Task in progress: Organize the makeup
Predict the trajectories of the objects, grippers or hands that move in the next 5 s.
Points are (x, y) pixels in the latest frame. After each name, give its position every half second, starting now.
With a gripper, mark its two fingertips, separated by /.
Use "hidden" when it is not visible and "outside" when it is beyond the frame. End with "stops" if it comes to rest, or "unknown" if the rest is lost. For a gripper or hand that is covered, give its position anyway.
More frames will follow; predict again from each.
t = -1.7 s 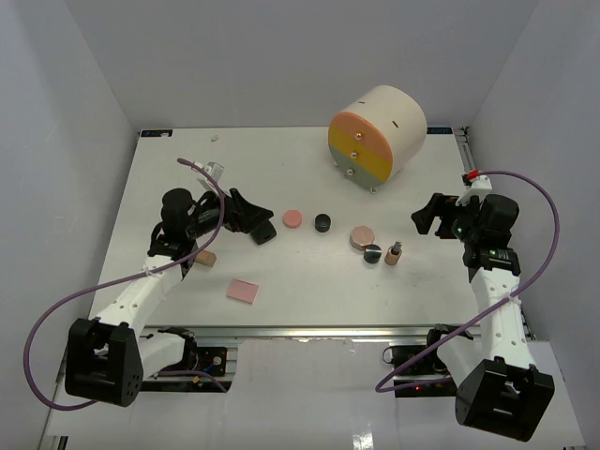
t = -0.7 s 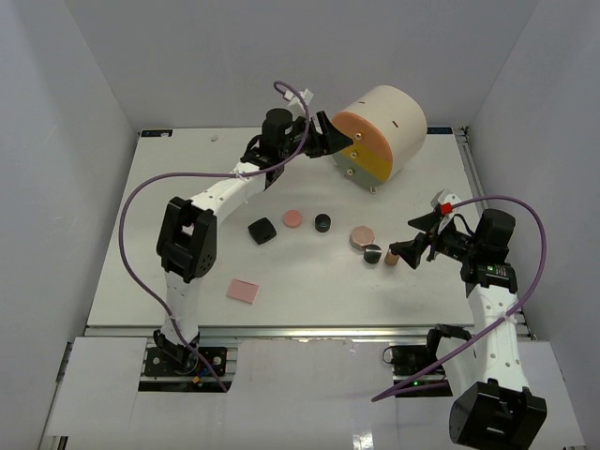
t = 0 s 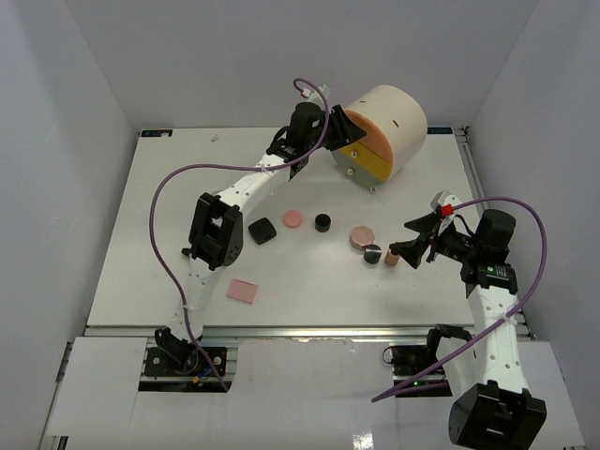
orange drawer: (362, 135) (362, 135) (357, 143) stops
robot's left gripper: (355, 136)/(364, 133) (357, 135)/(363, 133) (343, 153)/(348, 152) (334, 164)/(349, 160) (333, 163)/(354, 160) (333, 161)/(354, 158) (340, 150)/(359, 147) (348, 143)/(366, 138) (322, 147)/(343, 151) (251, 212)/(278, 223) (249, 213)/(276, 224)
robot's right gripper: (390, 244)/(404, 224) (390, 244)/(404, 224) (390, 244)/(404, 224) (390, 244)/(405, 223) (390, 244)/(406, 222) (389, 245)/(405, 222) (389, 246)/(405, 222) (389, 246)/(405, 222) (387, 246)/(402, 223) (359, 244)/(374, 221) (366, 264)/(383, 241)

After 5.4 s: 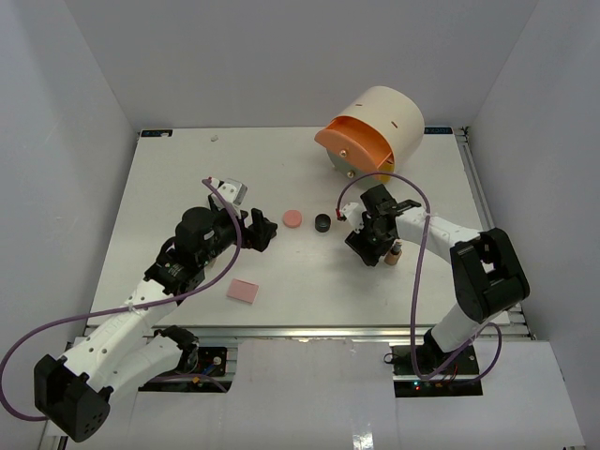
dark jar with shiny lid: (372, 254) (363, 250) (357, 206) (368, 164) hidden (358, 145) (358, 145) (358, 145) (358, 145) (358, 145) hidden
robot's left gripper: (249, 213)/(276, 224) (249, 214)/(276, 225) (250, 214)/(277, 226) (251, 215)/(278, 227) (253, 216)/(279, 228) (266, 221)/(288, 233) (308, 211)/(332, 220) (314, 210)/(336, 219) (317, 215)/(330, 220) (325, 198)/(340, 204) (364, 118)/(381, 124)
robot's right gripper: (365, 264)/(376, 250) (360, 266)/(365, 253) (361, 153)/(373, 136) (367, 134)/(380, 124) (362, 138)/(382, 123) (374, 162)/(393, 145) (385, 239)/(398, 216) (386, 235)/(400, 210) stops

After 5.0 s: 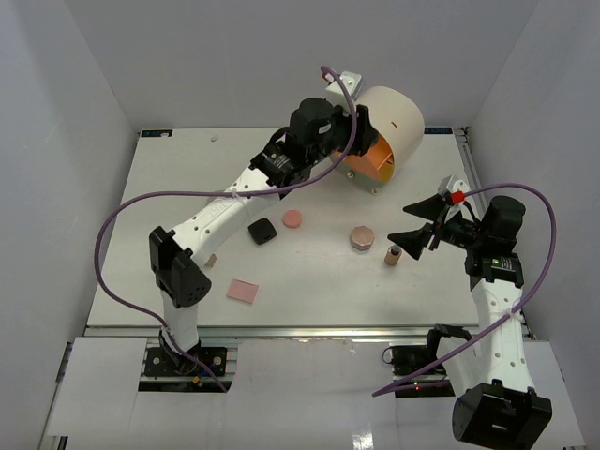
orange drawer: (354, 148) (354, 148) (354, 148) (354, 148) (354, 148) (355, 147) (358, 143) (363, 136) stops
robot's left gripper: (359, 126)/(376, 133) (371, 132)/(387, 138) (366, 132)/(383, 138) (364, 124)/(386, 132) (260, 163)/(260, 163) (245, 216)/(245, 216) (248, 217)/(248, 217) (251, 218)/(260, 221) (313, 207)/(325, 210) (360, 165)/(373, 163) (355, 155)/(368, 152)
robot's right gripper: (388, 233)/(403, 208) (389, 233)/(405, 207) (390, 232)/(406, 207) (390, 234)/(405, 209) (357, 227)/(358, 223) (335, 173)/(336, 171) (358, 151)/(364, 146) (342, 171)/(354, 155) (404, 222)/(406, 220) (418, 209)/(420, 207) (418, 209)/(420, 207)

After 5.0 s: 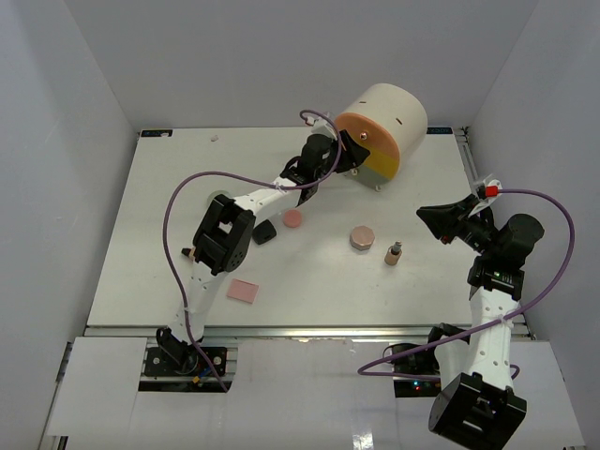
robot's left gripper: (355, 155)/(368, 152) (353, 155)/(365, 152) (352, 154)/(364, 151) (356, 152)/(362, 151) (343, 170)/(348, 169) (335, 178)/(353, 175) (287, 160)/(310, 164) (242, 196)/(270, 209) (201, 189)/(236, 194) (189, 191)/(224, 192) (190, 191)/(225, 192)
robot's right gripper: (418, 209)/(420, 207) (418, 209)/(421, 207) (418, 209)/(421, 207) (418, 209)/(421, 207) (418, 209)/(421, 207) (416, 211)/(425, 205) (401, 222)/(420, 205) (355, 242)/(364, 210) (385, 273)/(370, 246) (397, 271)/(377, 247) (397, 261)/(383, 239)

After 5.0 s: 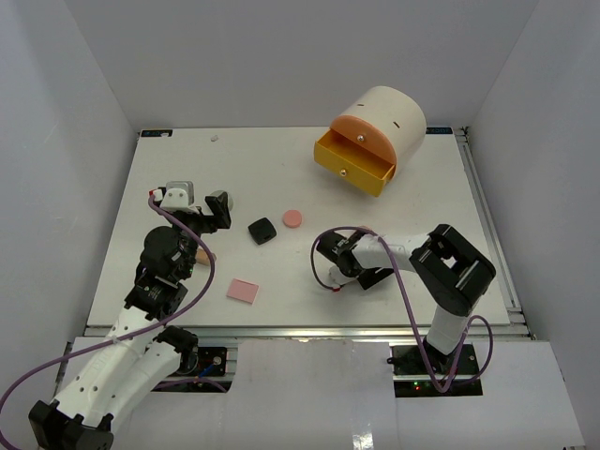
round beige foundation bottle: hidden hidden hidden hidden hidden (368, 186) (368, 155) hidden hidden hidden (370, 167)
robot's left gripper: (190, 191)/(225, 192) (191, 191)/(226, 192) (191, 191)/(226, 192) (190, 191)/(225, 192) (191, 191)/(226, 192) (192, 191)/(226, 192) (192, 191)/(227, 193) (197, 192)/(231, 194) (208, 226)/(232, 215) (195, 262)/(213, 242) (195, 268)/(210, 251)
robot's right gripper: (397, 261)/(382, 239) (398, 262)/(387, 243) (397, 263)/(390, 249) (402, 264)/(396, 252) (379, 246)/(377, 233) (360, 177)/(366, 165) (362, 153)/(371, 145) (355, 164)/(371, 151) (357, 230)/(364, 207) (365, 227)/(373, 206) (368, 226)/(376, 205)

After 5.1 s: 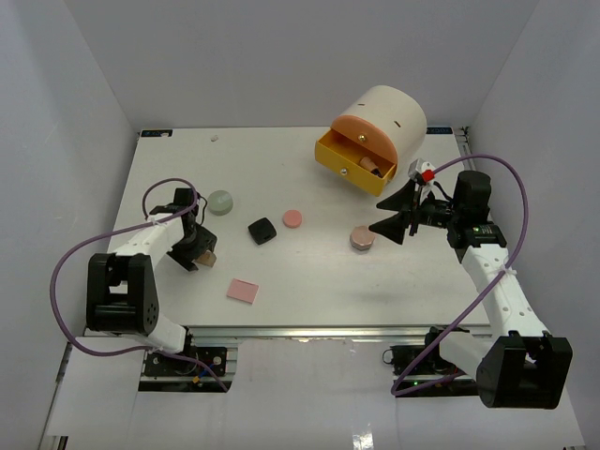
yellow drawer: (354, 162) (354, 162) (354, 162) (354, 162) (354, 162) (354, 162) (354, 162) (360, 157) (366, 154) stops
tan foundation bottle with black cap: (200, 256) (208, 250) (303, 173) (339, 146) (345, 152) (346, 153) (346, 153) hidden hidden hidden hidden
robot's left gripper: (195, 268)/(210, 251) (205, 258)/(212, 249) (313, 171)/(321, 164) (339, 149)/(346, 140) (341, 147)/(352, 132) (316, 154)/(331, 150) (233, 210)/(251, 212) (233, 212)/(255, 214) (246, 211)/(266, 218) (326, 208)/(336, 207) (351, 185)/(361, 179)
robot's right gripper: (369, 225)/(376, 205) (369, 225)/(377, 205) (379, 221)/(389, 201) (387, 217)/(398, 198) (387, 218)/(398, 199) (381, 220)/(385, 211) (340, 204)/(341, 202) (350, 186)/(366, 167) (348, 193)/(364, 168) (397, 206)/(400, 203) (407, 202)/(410, 199)

